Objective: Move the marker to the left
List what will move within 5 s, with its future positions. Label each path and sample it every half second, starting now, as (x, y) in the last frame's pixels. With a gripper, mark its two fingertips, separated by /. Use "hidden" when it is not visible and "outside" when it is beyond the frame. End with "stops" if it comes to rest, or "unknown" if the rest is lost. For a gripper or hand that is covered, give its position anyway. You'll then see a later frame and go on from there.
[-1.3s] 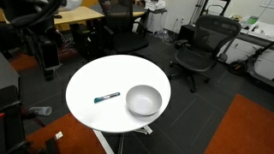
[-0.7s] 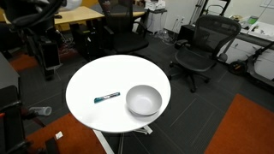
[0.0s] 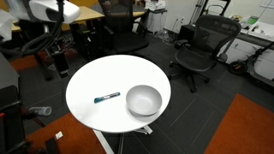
gripper: (65, 76)/(55, 61) (70, 81)/(63, 66) (91, 84)/(84, 71) (97, 88)/(91, 74) (96, 93)/(92, 79) (102, 96)/(98, 83) (110, 98)/(106, 86) (114, 101)/(110, 89) (115, 103)/(112, 94) (115, 99)/(114, 96) (114, 96)/(114, 94)

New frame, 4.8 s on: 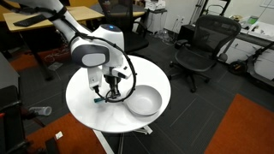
teal marker: (107, 98) (106, 89) (106, 80) (105, 72) (104, 66) (105, 66) (105, 69) (105, 71) stops
gripper: (115, 98)/(114, 96) (115, 91)/(114, 89) (114, 82)/(113, 80) (111, 73)/(111, 71) (109, 67)/(109, 65) (110, 68)/(110, 67) (110, 70)/(111, 69) (110, 72)/(111, 68) (109, 71)/(112, 63) (110, 70)/(113, 60) (111, 73)/(113, 62)

